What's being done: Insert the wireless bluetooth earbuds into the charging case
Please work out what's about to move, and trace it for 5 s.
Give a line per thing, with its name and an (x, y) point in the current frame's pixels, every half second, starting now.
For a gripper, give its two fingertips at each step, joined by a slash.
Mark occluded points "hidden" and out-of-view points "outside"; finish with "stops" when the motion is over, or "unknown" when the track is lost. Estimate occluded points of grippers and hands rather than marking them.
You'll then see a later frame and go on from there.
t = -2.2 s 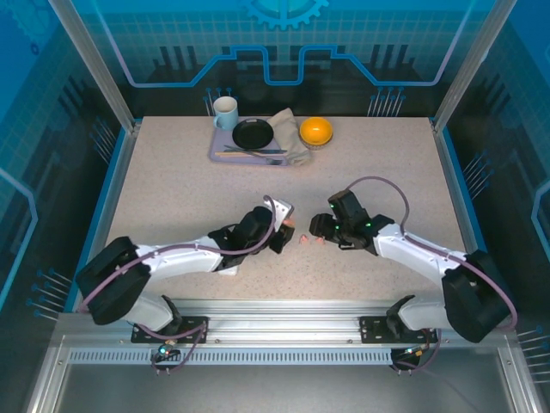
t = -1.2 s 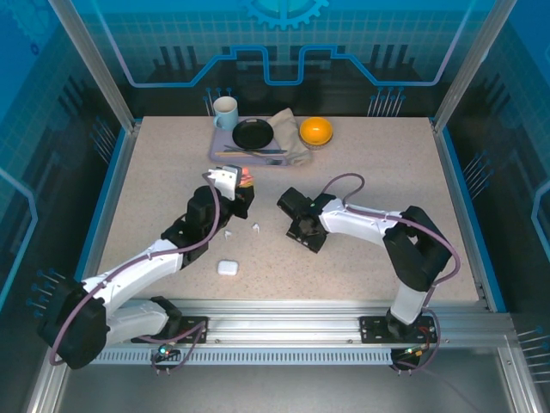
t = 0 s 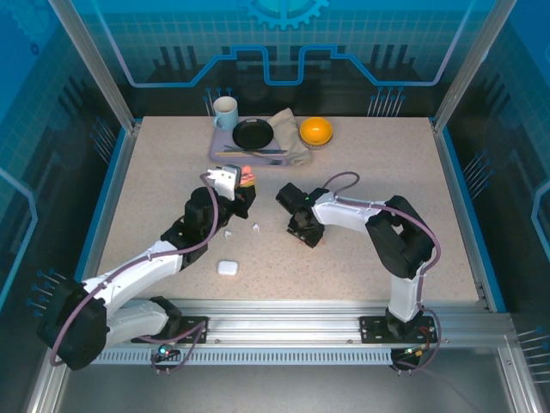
pink charging case: (247, 175) (248, 175) (248, 176) (248, 176) (249, 176) (249, 176) (250, 179) (256, 186) (278, 177) (293, 166) (288, 168)
pink earbud: (302, 240) (300, 240) (297, 238) (297, 238) (297, 238) (297, 238) (297, 238) hidden (304, 155) (320, 208) (330, 243)
robot's left gripper: (246, 180)/(252, 182) (247, 181)/(253, 183) (248, 182)/(254, 184) (249, 182)/(254, 184) (249, 182)/(254, 184) (249, 182)/(255, 184) (249, 182)/(255, 184) (257, 190)/(262, 193) (280, 183)/(284, 187) (301, 170)/(305, 174) (289, 176)/(294, 179)
robot's right gripper: (299, 234)/(309, 240) (299, 235)/(307, 240) (295, 233)/(303, 236) (295, 234)/(303, 237) (295, 234)/(303, 237) (295, 234)/(302, 237) (295, 227)/(302, 230) (312, 185)/(319, 189) (311, 148)/(318, 151) (305, 141)/(312, 142) (331, 190)/(342, 196)

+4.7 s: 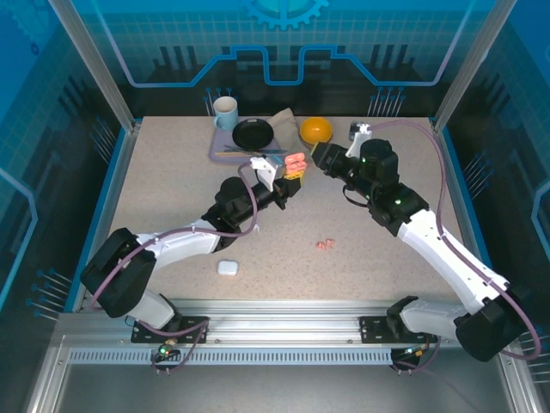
pink charging case: (296, 163) (283, 172) (275, 178) stops
robot's left gripper: (297, 168)/(302, 172) (283, 175)/(288, 178) (275, 185)/(280, 189) stops
robot's right gripper: (316, 146)/(324, 149) (335, 207)/(346, 213) (332, 237)/(343, 240) (329, 238)/(340, 241) (329, 241)/(339, 243) (328, 247)/(340, 249) (328, 250)/(339, 251) (322, 239)/(333, 240) stops

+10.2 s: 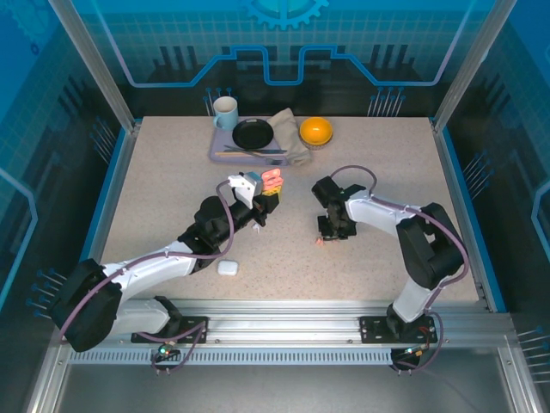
pink charging case: (272, 178) (273, 180) (278, 186) (285, 180) (289, 172) (290, 173) (290, 174) (290, 175) (290, 175) stops
pink earbud: (333, 239) hidden hidden (311, 170) (291, 171) (290, 173) (289, 175) stops
robot's left gripper: (274, 183)/(279, 187) (274, 183)/(279, 187) (280, 190)/(284, 194) (288, 186)/(292, 190) (294, 174)/(299, 178) (294, 174)/(299, 178) (295, 173)/(299, 178) (295, 176)/(300, 180) (295, 176)/(300, 180) (293, 175)/(298, 179) (290, 176)/(294, 181)
robot's right gripper: (330, 237)/(335, 237) (343, 242)/(348, 244) (336, 198)/(340, 203) (308, 157)/(312, 162) (289, 160)/(292, 165) (290, 163)/(293, 168) (289, 165)/(292, 170) (291, 171)/(294, 176) (291, 169)/(297, 176) (289, 165)/(296, 172) (303, 155)/(317, 164)

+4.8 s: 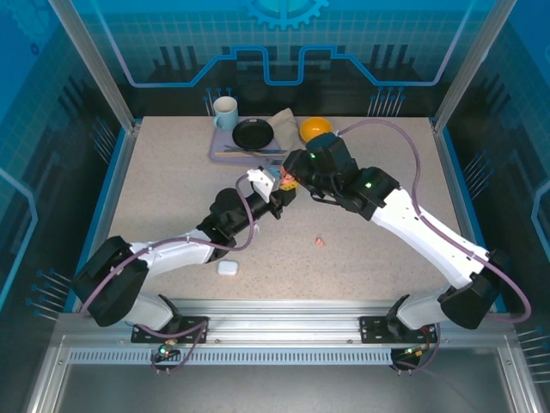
pink charging case: (288, 175) (283, 179) (285, 184) (286, 184) (286, 184) (286, 184) (286, 184) (282, 183) (273, 181) (267, 179) (266, 178)
pink earbud: (287, 176) (287, 181) hidden hidden (290, 186) (290, 186) (290, 186) (287, 185) (278, 183) (272, 182) (271, 181)
robot's left gripper: (293, 176)/(297, 180) (286, 182)/(289, 187) (289, 188)/(291, 193) (291, 188)/(293, 194) (291, 189)/(293, 194) (291, 188)/(293, 194) (291, 188)/(293, 194) (288, 186)/(291, 191) (275, 184)/(278, 189) (270, 183)/(273, 188) (269, 183)/(273, 187)
robot's right gripper: (290, 162)/(301, 171) (296, 162)/(318, 165) (281, 190)/(302, 182) (285, 187)/(307, 180) (289, 185)/(309, 181) (298, 179)/(318, 180) (288, 184)/(307, 183) (319, 182)/(341, 186) (315, 225)/(337, 229) (305, 239)/(325, 241) (301, 246)/(321, 247)

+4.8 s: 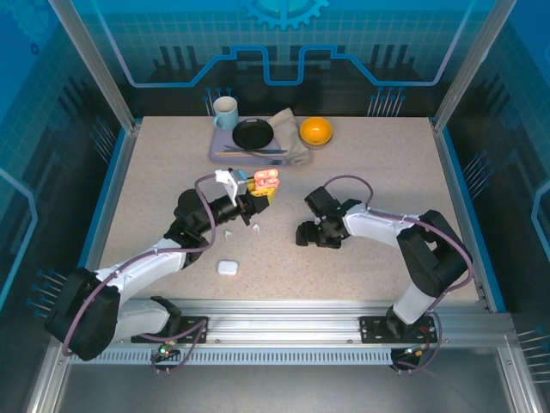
pink charging case: (266, 179) (265, 177) (264, 175) (262, 174) (262, 175) (262, 175) (261, 176) (267, 178) (278, 173) (285, 166) (287, 165)
pink earbud: (272, 182) (270, 180) (269, 178) (267, 177) (267, 177) (267, 177) (266, 178) (272, 180) (283, 176) (291, 167) (292, 167)
pink earbud: hidden hidden (316, 244) (316, 244) (316, 244) hidden hidden hidden hidden hidden (292, 163)
robot's left gripper: (270, 183)/(273, 188) (269, 182)/(272, 187) (267, 179)/(270, 184) (265, 178)/(269, 182) (265, 179)/(269, 183) (265, 179)/(269, 183) (265, 180)/(268, 184) (267, 184)/(270, 189) (284, 180)/(287, 185) (291, 170)/(293, 175) (293, 169)/(295, 174)
robot's right gripper: (302, 242)/(322, 243) (308, 238)/(330, 241) (309, 239)/(327, 240) (312, 241)/(326, 242) (313, 241)/(323, 241) (317, 242)/(325, 242) (321, 228)/(329, 229) (330, 175)/(339, 177) (307, 144)/(315, 143) (295, 153)/(302, 150) (296, 154)/(302, 151)

